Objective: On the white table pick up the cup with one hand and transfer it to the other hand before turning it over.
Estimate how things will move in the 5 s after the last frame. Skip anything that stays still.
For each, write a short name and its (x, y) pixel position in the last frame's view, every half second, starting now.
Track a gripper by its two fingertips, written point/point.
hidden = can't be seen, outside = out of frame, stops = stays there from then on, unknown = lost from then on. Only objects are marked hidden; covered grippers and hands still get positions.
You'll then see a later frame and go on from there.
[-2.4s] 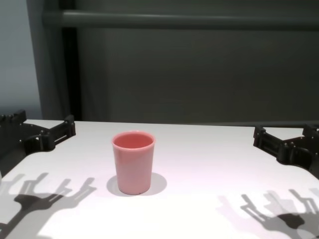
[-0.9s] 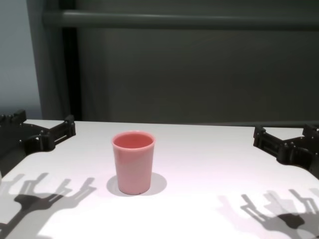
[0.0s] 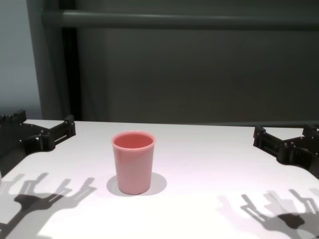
robot's left gripper: (25, 116)/(69, 120) (25, 116)/(69, 120) (25, 116)/(69, 120) (25, 116)/(69, 120) (25, 116)/(69, 120) (25, 116)/(69, 120) (31, 111)/(74, 120) (46, 87)/(85, 110) (74, 65)/(100, 105) (93, 76)/(101, 124) (107, 96)/(101, 145)

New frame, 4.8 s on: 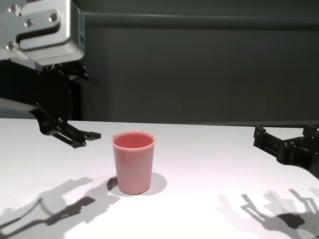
pink plastic cup: (134, 162) (134, 162) (134, 162) (134, 162) (134, 162) (134, 162) (134, 162) (139, 157) (144, 144) (146, 115) (155, 79)
robot's left gripper: (101, 88)/(100, 137) (116, 108)/(104, 156) (132, 123)/(113, 169) (141, 132)/(118, 174) (142, 139)/(118, 179) (143, 146)/(121, 181) (144, 151)/(129, 176) (140, 158)/(134, 169) (138, 152)/(136, 156) (142, 122)/(142, 126) (153, 82)/(154, 86)

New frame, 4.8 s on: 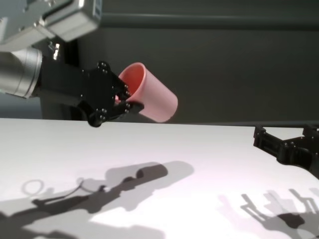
pink plastic cup: (147, 93) (166, 57) (192, 38) (212, 24) (223, 15) (231, 9) (237, 12) stops
robot's left gripper: (148, 99)/(148, 102) (165, 62)/(166, 65) (190, 40)/(191, 42) (210, 21)/(212, 23) (222, 10)/(224, 11) (231, 5)/(233, 6) (236, 7)/(239, 8) stops
robot's right gripper: (260, 126)/(307, 125) (260, 126)/(307, 125) (260, 126)/(307, 125) (260, 126)/(307, 125) (260, 126)/(307, 125) (260, 126)/(307, 125) (260, 126)/(307, 125) (256, 124)/(302, 123) (240, 103)/(284, 109) (253, 57)/(286, 80) (282, 21)/(298, 59)

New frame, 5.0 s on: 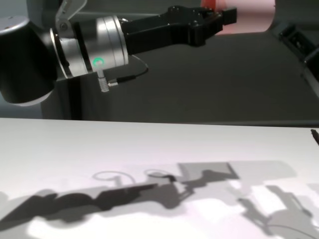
robot's right gripper: (282, 21)/(298, 59) (297, 1)/(299, 47) outside/(295, 38) outside/(284, 32) outside/(276, 25) outside/(272, 23) outside/(266, 25) outside/(260, 25) outside/(253, 25) outside/(243, 23) outside/(242, 21)

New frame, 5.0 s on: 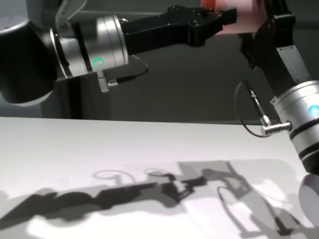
robot's left gripper: (236, 6)/(238, 7) (236, 6)/(238, 7) (236, 6)/(238, 7) (236, 6)/(239, 7) (236, 4)/(243, 8) (227, 5)/(244, 13) (202, 11)/(227, 23) (162, 17)/(194, 28) (113, 25)/(150, 31) (82, 36)/(122, 38) (63, 44)/(106, 45)

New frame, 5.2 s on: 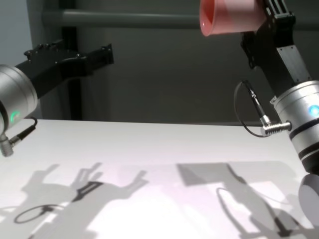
pink plastic cup: (236, 11) (236, 11) (236, 11) (236, 11) (236, 11) (236, 11) (241, 7) (235, 9) (220, 20) (210, 44) (203, 68)
robot's left gripper: (61, 51)/(105, 52) (60, 74)/(104, 75) (63, 96)/(106, 96) (66, 107)/(109, 107) stops
robot's right gripper: outside/(244, 15) outside/(244, 15) outside/(244, 15) outside/(244, 15) outside/(244, 15) outside/(244, 15) outside/(250, 11) outside/(248, 5) outside/(237, 12) (203, 21)/(226, 31) (190, 55)/(215, 55)

